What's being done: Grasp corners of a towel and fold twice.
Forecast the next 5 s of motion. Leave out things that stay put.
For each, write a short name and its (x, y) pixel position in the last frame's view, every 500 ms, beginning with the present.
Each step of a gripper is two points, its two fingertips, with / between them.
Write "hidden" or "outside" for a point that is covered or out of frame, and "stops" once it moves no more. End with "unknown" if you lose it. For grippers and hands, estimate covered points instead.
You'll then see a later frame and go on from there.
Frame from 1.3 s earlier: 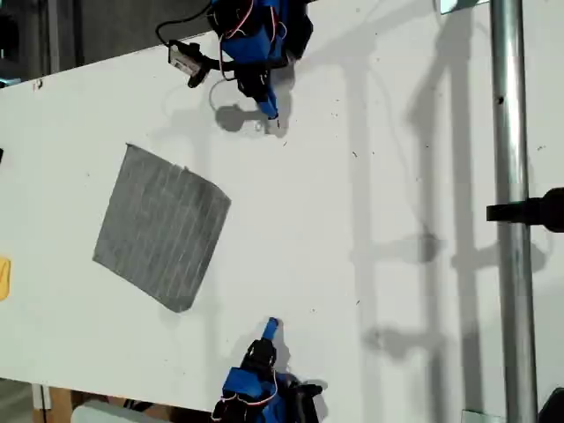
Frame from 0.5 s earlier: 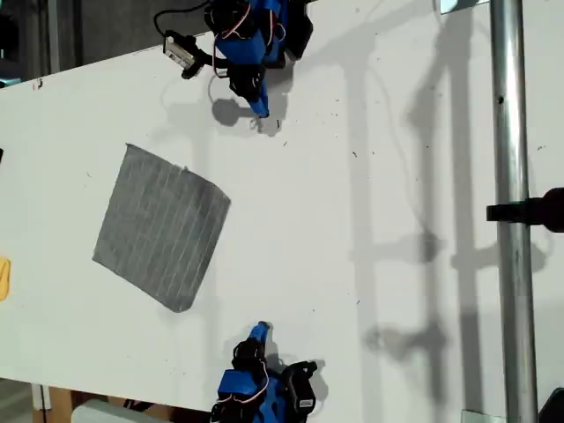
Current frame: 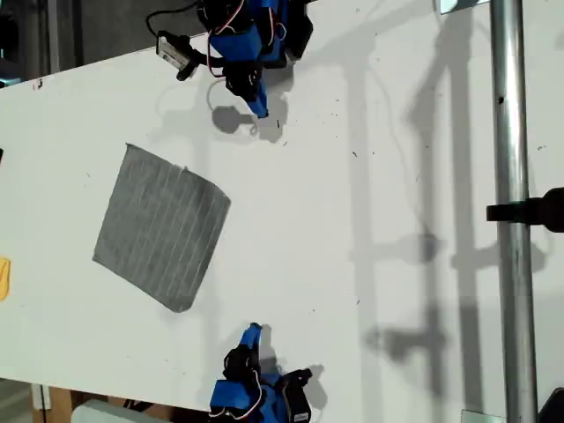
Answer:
robot's left gripper: (257, 326)/(257, 326) (210, 333)/(210, 333) (169, 327)/(169, 327) (154, 325)/(154, 325) (151, 322)/(151, 322) (156, 315)/(156, 315) (163, 316)/(163, 316) (167, 318)/(167, 318) (165, 319)/(165, 319) (165, 319)/(165, 319) (172, 316)/(173, 301)
robot's right gripper: (260, 116)/(261, 116) (229, 159)/(229, 158) (204, 193)/(204, 192) (182, 191)/(182, 191) (183, 188)/(183, 188) (200, 199)/(200, 198) (204, 204)/(204, 203) (195, 196)/(190, 168) (205, 193)/(199, 165) (213, 191)/(211, 181) (214, 193)/(214, 192)

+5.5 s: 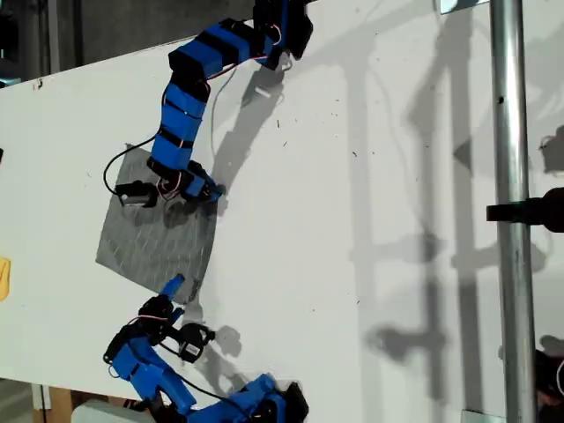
gray striped towel: (159, 226) (161, 226) (161, 228) (186, 227) (217, 228) (250, 230) (237, 229) (219, 226) (216, 224) stops
robot's left gripper: (177, 305)/(182, 279) (182, 302)/(185, 280) (185, 302)/(185, 301) (209, 292)/(209, 292) (266, 301)/(267, 300) (298, 305)/(298, 304) (232, 296)/(232, 296) (184, 294)/(185, 293) (207, 294)/(207, 293) (222, 292)/(222, 291) (221, 295)/(223, 286)
robot's right gripper: (215, 194)/(215, 194) (217, 195)/(217, 194) (217, 196)/(216, 195) (227, 182)/(227, 182) (266, 168)/(266, 168) (303, 158)/(303, 157) (232, 166)/(232, 165) (180, 161)/(180, 160) (209, 160)/(209, 159) (230, 160)/(230, 160) (227, 153)/(227, 148)

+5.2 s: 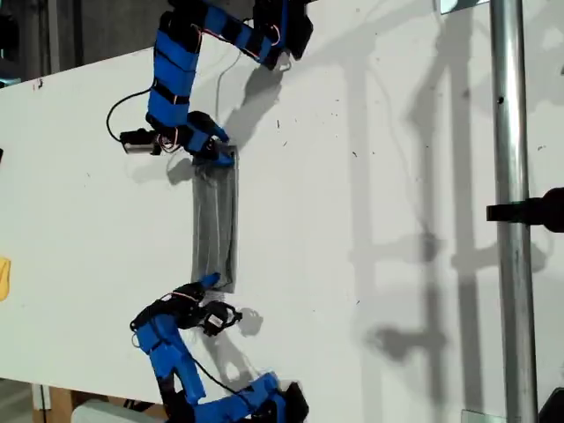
gray striped towel: (215, 219) (216, 220) (217, 220) (218, 220) (218, 220) (218, 220) (218, 220) (217, 228) (216, 234) (237, 188) (257, 157)
robot's left gripper: (215, 303)/(219, 284) (208, 339)/(206, 319) (252, 328)/(251, 324) (266, 317)/(266, 317) stops
robot's right gripper: (224, 140)/(223, 124) (212, 101)/(217, 73) (254, 106)/(263, 85) (265, 108)/(276, 84) (229, 114)/(236, 86) (216, 128)/(218, 97) (218, 141)/(224, 109) (221, 171)/(226, 149) (220, 179)/(221, 177) (232, 134)/(232, 132) (238, 118)/(239, 117)

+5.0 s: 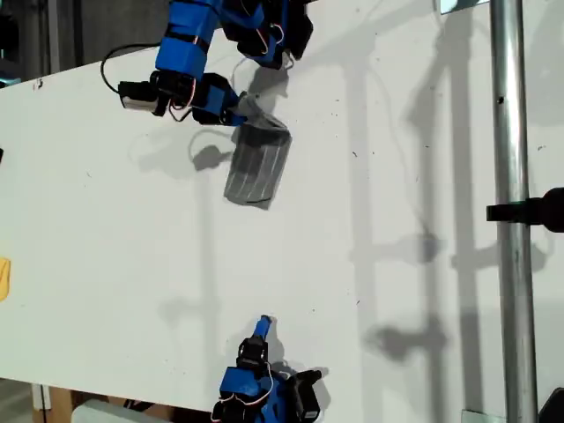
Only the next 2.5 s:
gray striped towel: (257, 157) (249, 184) (251, 194) (251, 202) stops
robot's left gripper: (266, 318)/(266, 318) (266, 318)/(266, 318) (266, 318)/(266, 318) (266, 318)/(266, 318) (272, 323)/(272, 322) (281, 325)/(281, 324)
robot's right gripper: (238, 118)/(239, 117) (230, 184)/(231, 183) (235, 197)/(235, 195) (197, 214)/(193, 192) (219, 149)/(220, 146) (257, 114)/(259, 106)

